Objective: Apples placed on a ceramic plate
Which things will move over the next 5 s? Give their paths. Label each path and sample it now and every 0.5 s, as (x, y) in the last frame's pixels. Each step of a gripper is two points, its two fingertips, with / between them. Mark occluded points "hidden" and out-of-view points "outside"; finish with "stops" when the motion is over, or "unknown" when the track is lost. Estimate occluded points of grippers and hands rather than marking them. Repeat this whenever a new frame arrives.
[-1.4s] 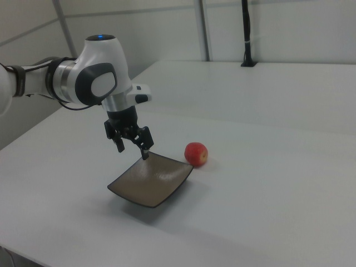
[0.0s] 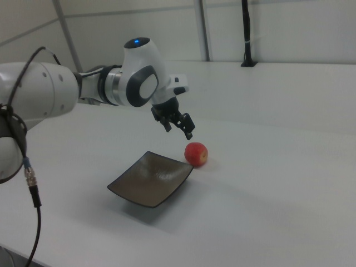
red apple: (196, 154) (197, 154) (198, 154) (198, 154) (200, 155) (199, 151) (194, 136) (177, 152) (159, 170) (149, 181) (146, 184)
gripper: (190, 138)/(171, 131) (201, 143)/(182, 138) (205, 152)/(187, 148) (205, 153)/(188, 149) (208, 155)/(191, 152) (208, 155)/(195, 153) (202, 138)/(189, 135) (177, 151)/(164, 149) (171, 157)/(153, 154) (161, 152)/(143, 147) (153, 141)/(132, 135)

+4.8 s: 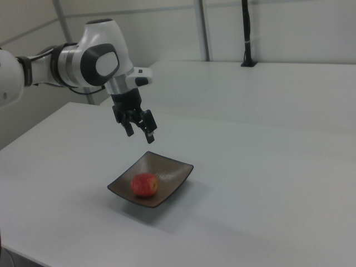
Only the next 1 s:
red apple: (145, 185) (149, 182) (152, 179)

